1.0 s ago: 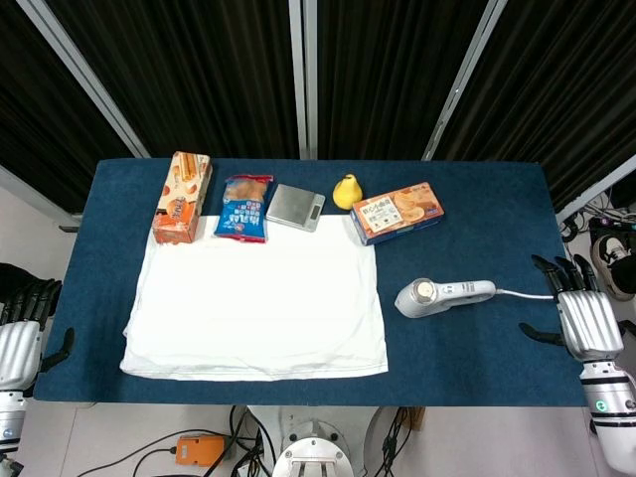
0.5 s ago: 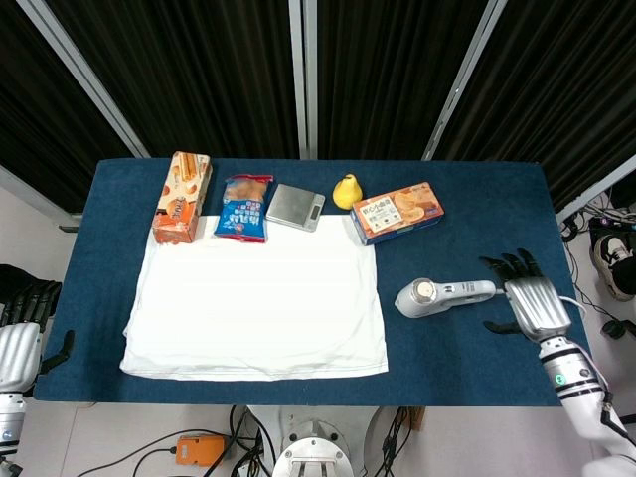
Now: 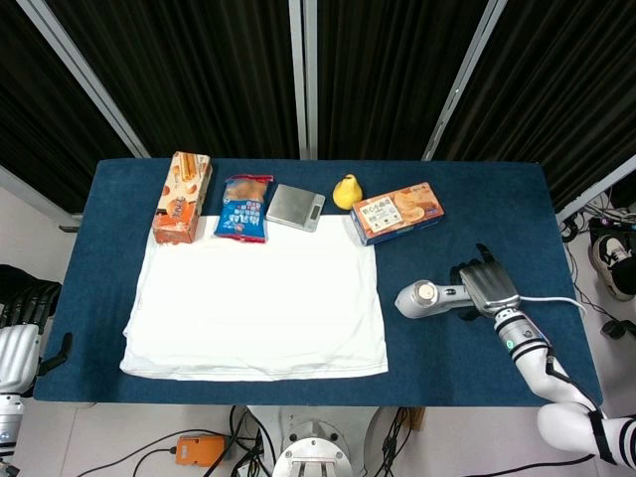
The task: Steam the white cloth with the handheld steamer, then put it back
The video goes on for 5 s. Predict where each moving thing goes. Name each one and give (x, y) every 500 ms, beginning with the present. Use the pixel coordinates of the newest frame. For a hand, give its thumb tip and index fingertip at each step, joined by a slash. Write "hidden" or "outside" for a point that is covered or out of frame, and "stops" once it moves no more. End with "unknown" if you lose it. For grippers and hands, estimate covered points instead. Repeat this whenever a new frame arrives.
white handheld steamer: (442, 297) (442, 300) (442, 300) (443, 302) (444, 308) (443, 306) (433, 294) (407, 291) (362, 281) (356, 273) (337, 290)
left robot hand: (69, 334)/(58, 285) (69, 334)/(59, 285) (72, 333)/(62, 285) (74, 332)/(65, 285) (77, 331)/(68, 285) (78, 331)/(69, 284) (77, 331)/(68, 284) (78, 329)/(73, 281) (152, 330)/(163, 285) (212, 345)/(225, 303) (216, 347)/(226, 312)
right robot hand: (459, 315)/(453, 276) (457, 317)/(451, 281) (453, 321)/(452, 284) (450, 328)/(452, 291) (449, 335)/(452, 298) (447, 331)/(450, 296) (441, 316)/(442, 287) (417, 306)/(415, 281) (375, 289)/(371, 265) (366, 282)/(362, 258) (347, 299)/(343, 275)

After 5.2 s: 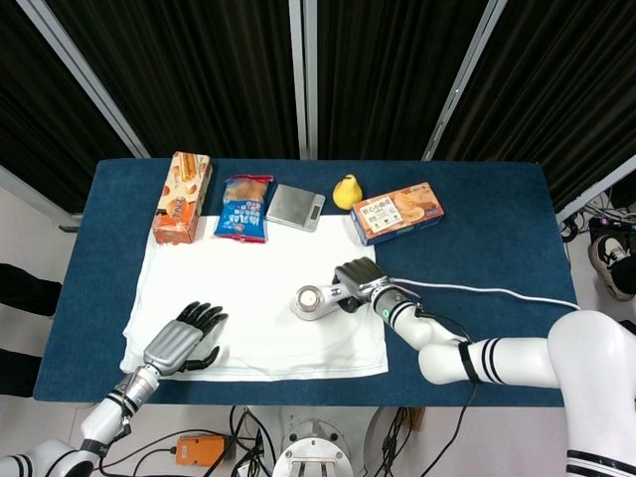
white handheld steamer: (330, 297) (330, 313) (327, 301) (339, 285) (328, 290) (327, 290) (348, 271) (326, 296) (367, 277) (426, 274) (437, 272)
left robot hand: (218, 348)/(227, 315) (220, 348)/(229, 316) (220, 349)/(229, 316) (220, 349)/(230, 316) (220, 349)/(229, 316) (220, 348)/(229, 316) (221, 347)/(231, 315) (220, 348)/(229, 315) (214, 345)/(223, 311) (194, 330)/(200, 295) (169, 321)/(172, 286)
right robot hand: (340, 305)/(335, 282) (341, 318)/(335, 296) (336, 307)/(331, 284) (348, 292)/(344, 269) (338, 297)/(334, 274) (337, 298)/(332, 274) (357, 280)/(354, 256) (337, 304)/(331, 281) (376, 287)/(373, 264) (435, 289)/(437, 262) (449, 296)/(445, 247)

